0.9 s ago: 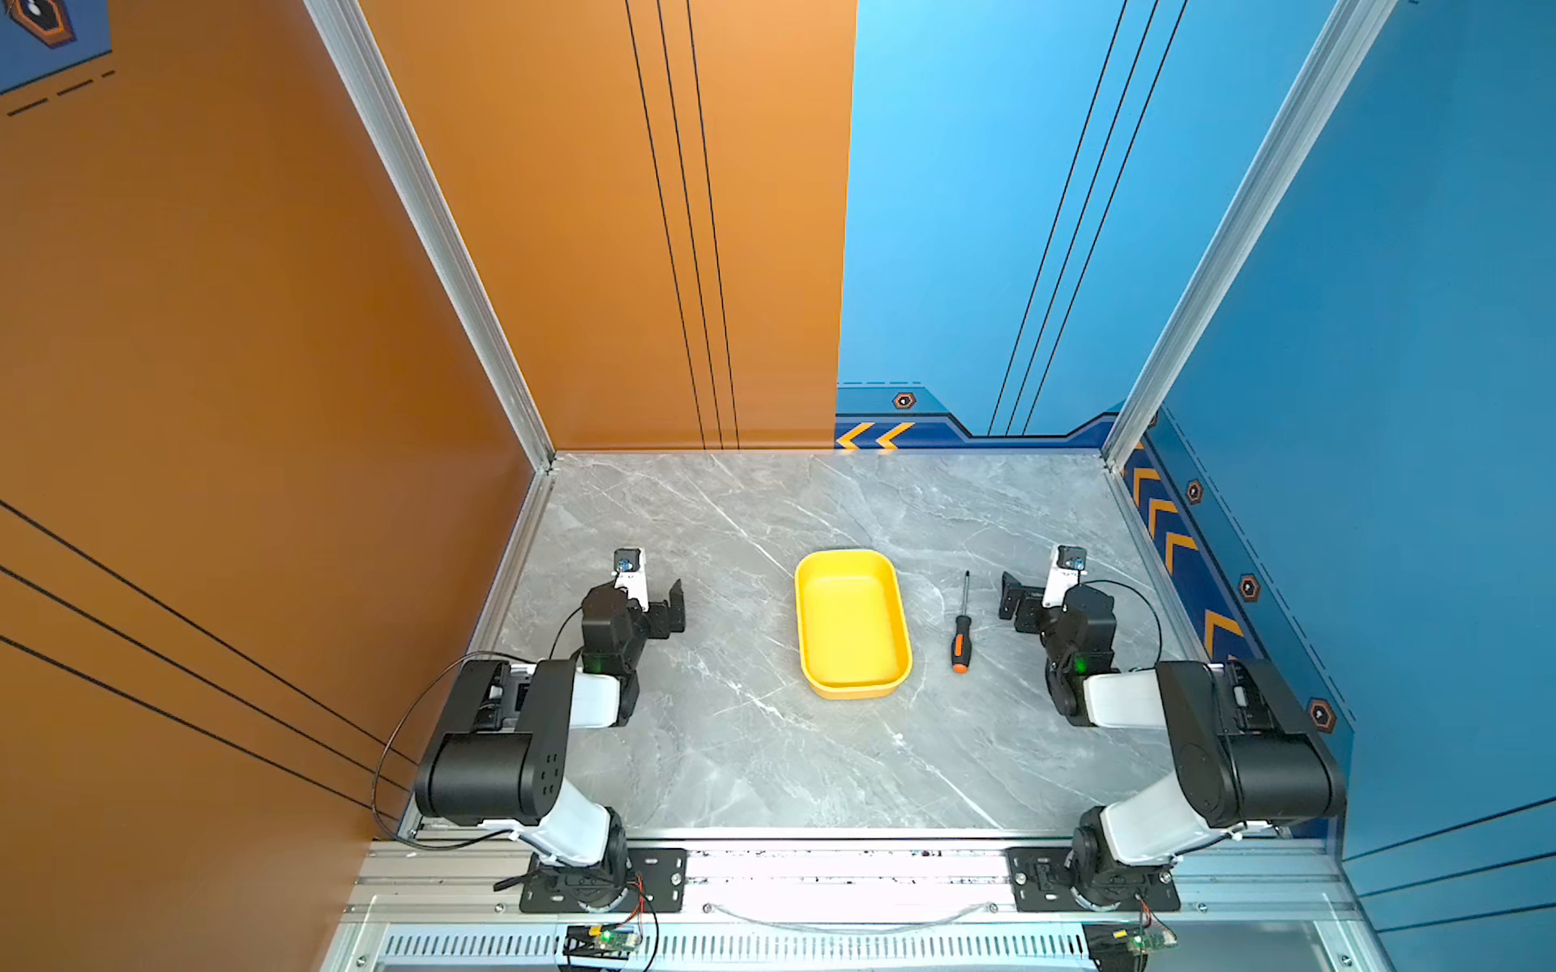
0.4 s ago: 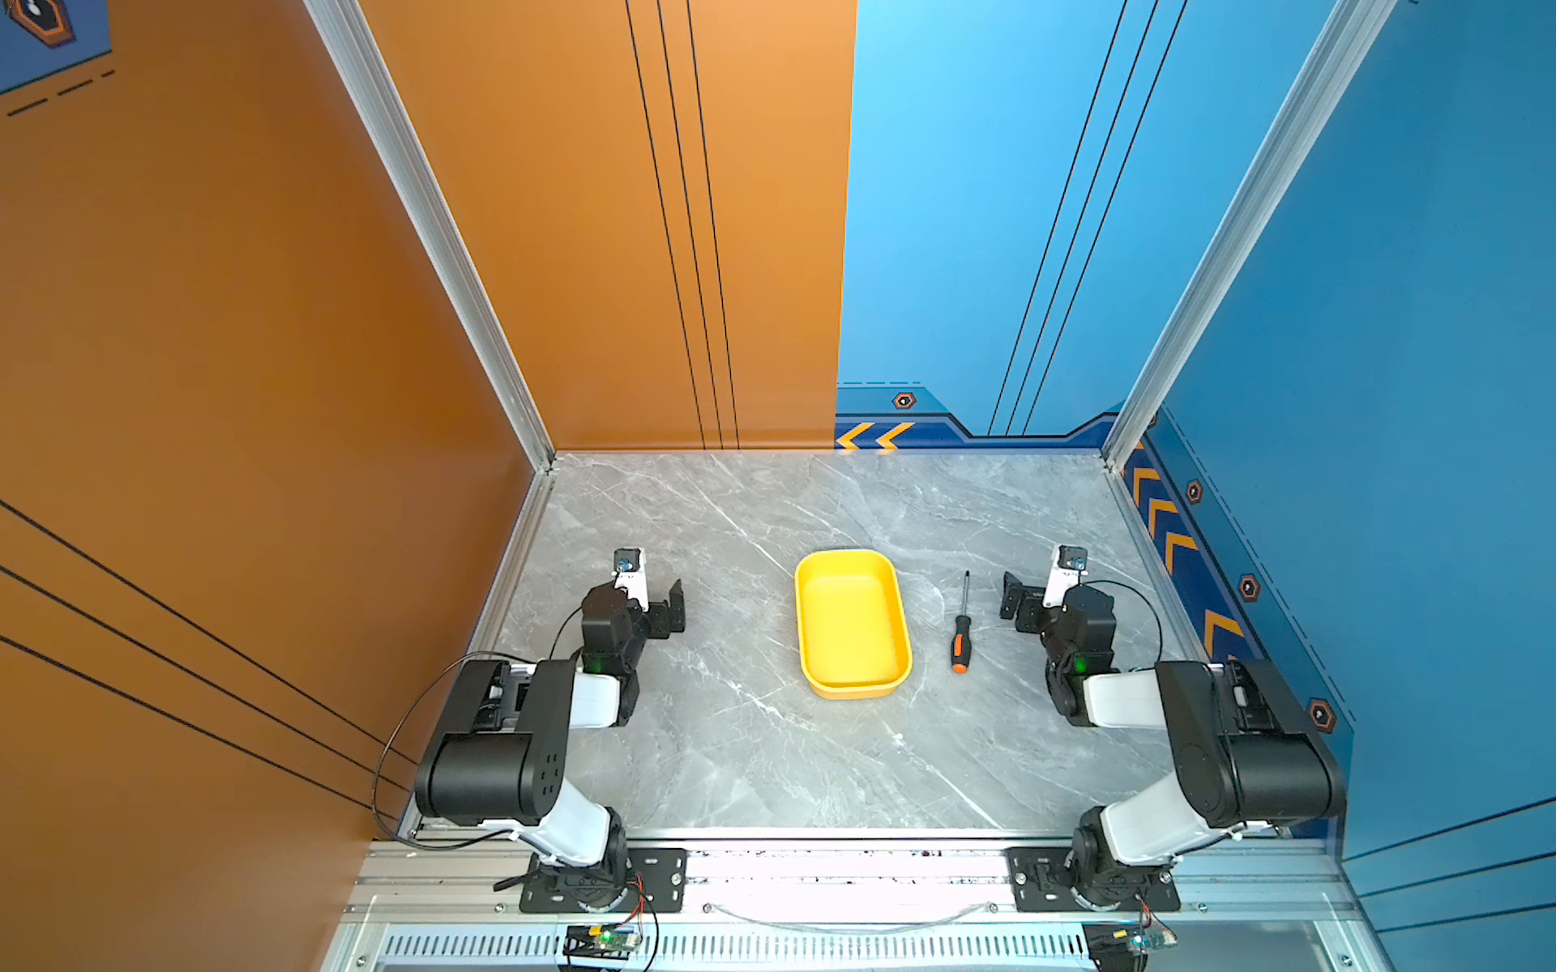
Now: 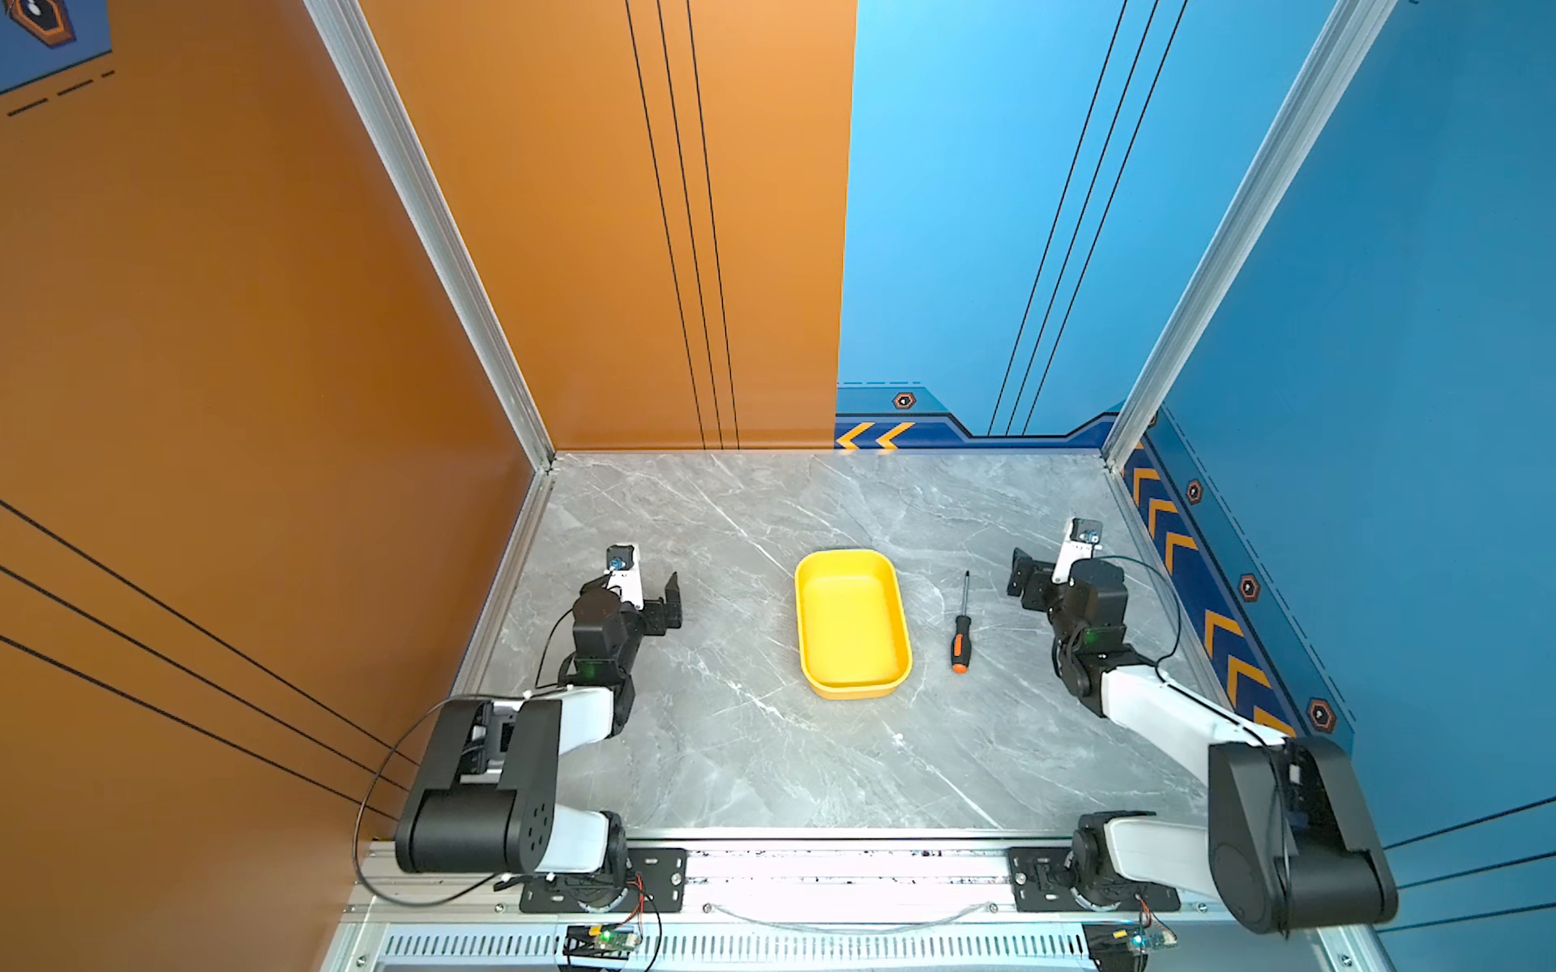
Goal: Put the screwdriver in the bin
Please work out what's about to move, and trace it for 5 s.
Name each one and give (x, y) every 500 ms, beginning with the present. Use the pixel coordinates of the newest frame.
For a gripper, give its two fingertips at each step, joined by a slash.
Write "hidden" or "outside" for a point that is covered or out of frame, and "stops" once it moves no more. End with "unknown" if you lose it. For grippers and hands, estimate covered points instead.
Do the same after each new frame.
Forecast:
black and orange screwdriver: (963, 629) (963, 629) (963, 629) (962, 629) (960, 626) (948, 617) (912, 594) (864, 597) hidden hidden hidden
left gripper: (676, 571)/(632, 571) (707, 569)/(666, 566) (742, 607)/(705, 603) (749, 613)/(713, 608) stops
right gripper: (1016, 549)/(1060, 552) (956, 586)/(997, 578) (936, 629)/(977, 622) (945, 637)/(974, 632) (951, 636)/(970, 634) (939, 629)/(959, 627) (904, 613)/(924, 611) (853, 622)/(873, 617) (839, 642)/(858, 640) (841, 651)/(860, 651) (841, 656)/(861, 656)

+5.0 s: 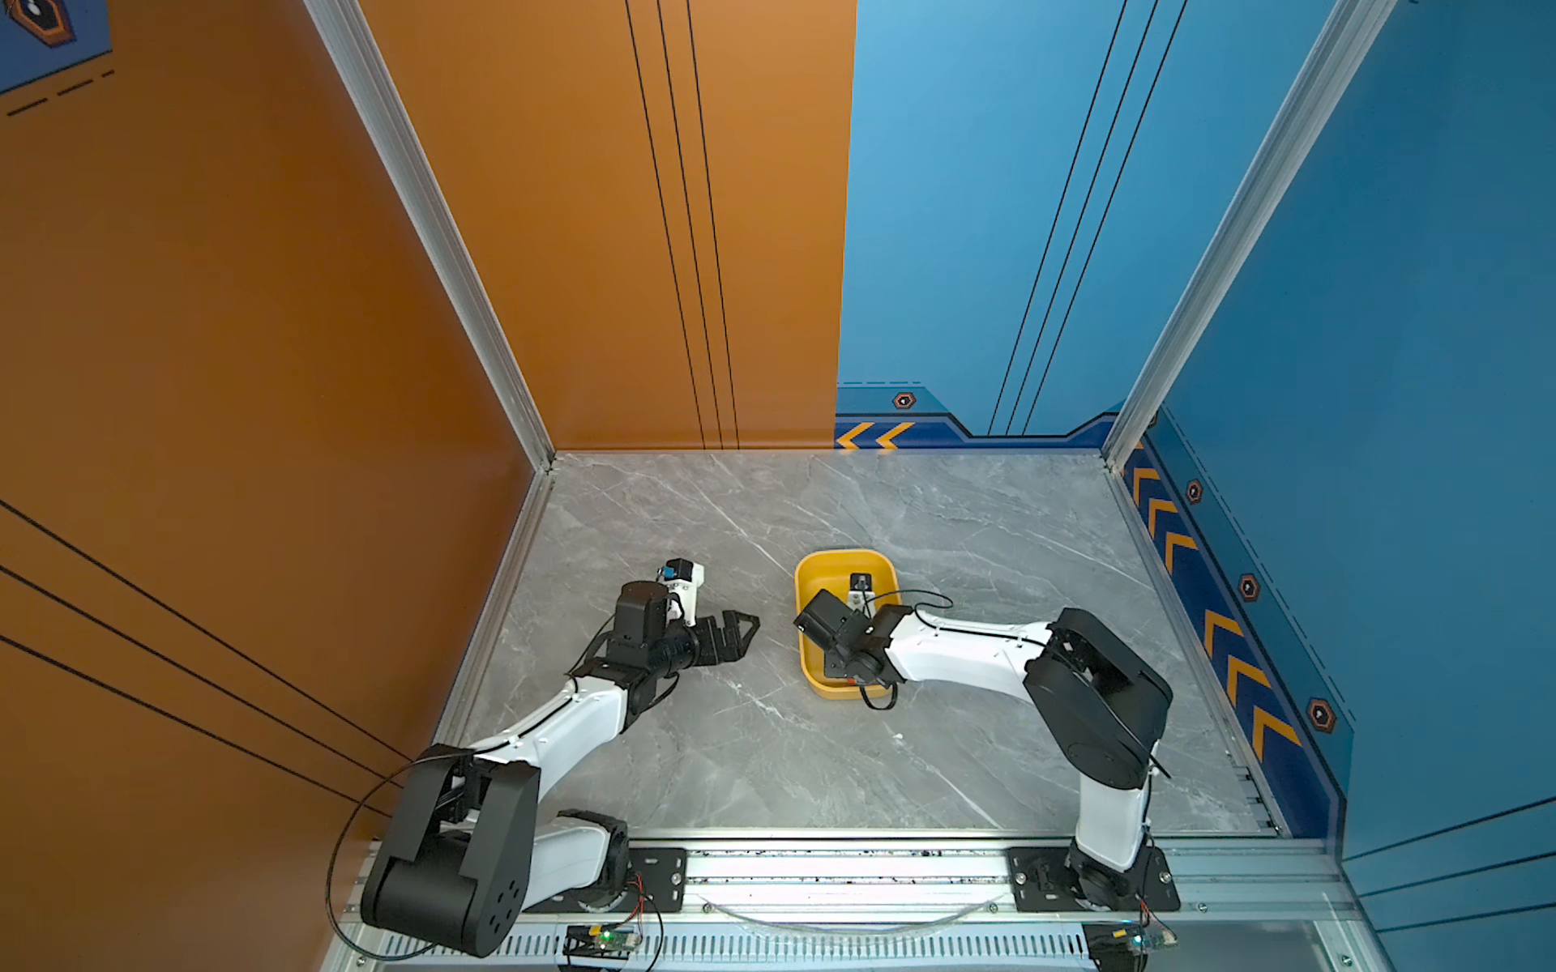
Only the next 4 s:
left gripper: (761, 617)/(724, 610) (761, 620)/(727, 610) (763, 617)/(727, 608) (757, 619)/(723, 610) (734, 607)/(693, 607) (706, 598)/(662, 595) (679, 598)/(635, 595) (679, 582)/(636, 582) (679, 576)/(637, 576)
right gripper: (841, 656)/(861, 656) (839, 656)/(863, 656) (832, 650)/(873, 649) (883, 631)/(920, 624) (1031, 612)/(1075, 612) (1068, 609)/(1109, 623) (1035, 600)/(1078, 608) (1023, 569)/(1066, 574) (1013, 567)/(1057, 572)

